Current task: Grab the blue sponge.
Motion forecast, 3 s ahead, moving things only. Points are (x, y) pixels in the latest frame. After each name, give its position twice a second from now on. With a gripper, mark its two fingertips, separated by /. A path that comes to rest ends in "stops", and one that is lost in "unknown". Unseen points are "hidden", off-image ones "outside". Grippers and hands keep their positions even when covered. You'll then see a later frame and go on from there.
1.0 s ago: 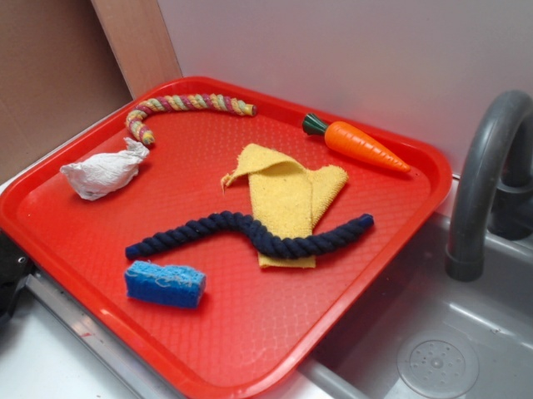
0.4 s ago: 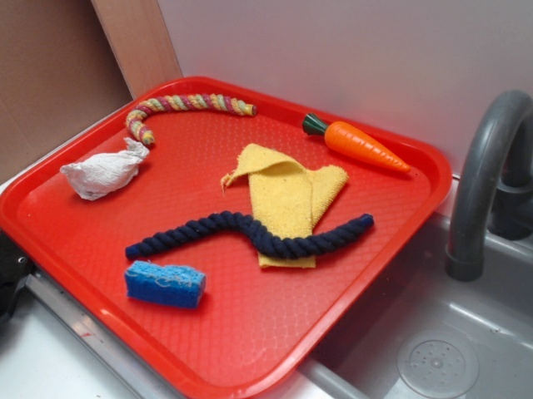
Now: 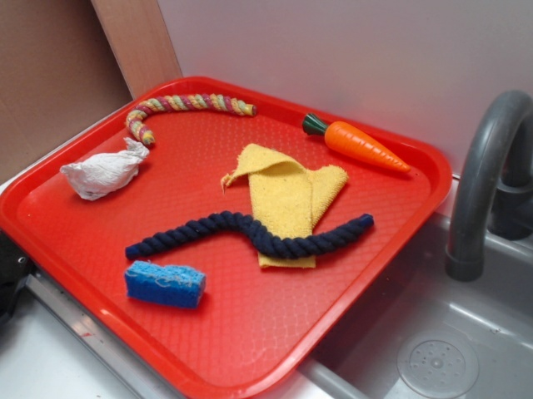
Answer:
blue sponge: (165, 284) (165, 284) (165, 284) (165, 284) (165, 284) (158, 290) (148, 288)
robot's right gripper: outside (58, 68)/(11, 121) (132, 149)/(91, 200) (164, 215)/(113, 268) (165, 277)/(111, 329) (164, 298)/(124, 342) (127, 241)/(110, 272)

